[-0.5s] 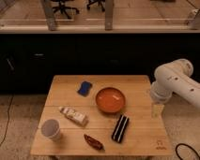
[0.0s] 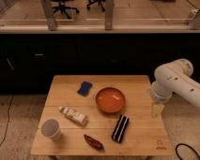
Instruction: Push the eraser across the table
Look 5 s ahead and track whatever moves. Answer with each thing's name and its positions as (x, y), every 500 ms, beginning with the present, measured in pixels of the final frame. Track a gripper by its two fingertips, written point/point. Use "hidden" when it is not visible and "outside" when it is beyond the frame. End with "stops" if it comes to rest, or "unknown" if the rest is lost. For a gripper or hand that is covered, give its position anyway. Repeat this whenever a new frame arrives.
robot's right gripper: (154, 115)/(149, 92) (154, 115)/(149, 92) (154, 115)/(149, 92) (154, 115)/(149, 92) (149, 117)/(143, 95) (147, 120)/(141, 98) (145, 123)/(138, 100) (142, 125)/(134, 102) (140, 126)/(132, 104) (139, 127)/(130, 106) (138, 128)/(128, 107)

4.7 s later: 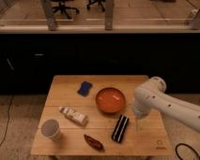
robot's right gripper: (139, 128)/(130, 106) (137, 129)/(128, 107) (136, 129)/(127, 108) (132, 126)/(127, 113) (129, 121)/(128, 119) (128, 122)/(127, 121) (126, 124)/(125, 122) (123, 125)/(123, 123) (120, 126)/(120, 124) (119, 127)/(118, 125) (118, 127)/(117, 126)

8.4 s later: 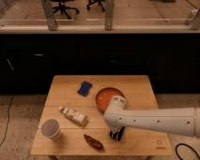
robot's right gripper: (113, 129)/(111, 127) (109, 127)/(108, 125) (108, 125)/(107, 124) (107, 125)/(105, 124) (104, 124)/(103, 122) (104, 123)/(103, 122) (103, 122)/(102, 121) stops

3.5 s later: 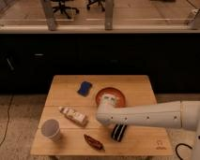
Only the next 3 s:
robot's right gripper: (103, 122)/(101, 121) (103, 121)/(101, 120) (103, 121)/(102, 120) (104, 121)/(102, 120) (104, 121)/(103, 120) (106, 121)/(105, 120) (108, 121)/(107, 120)

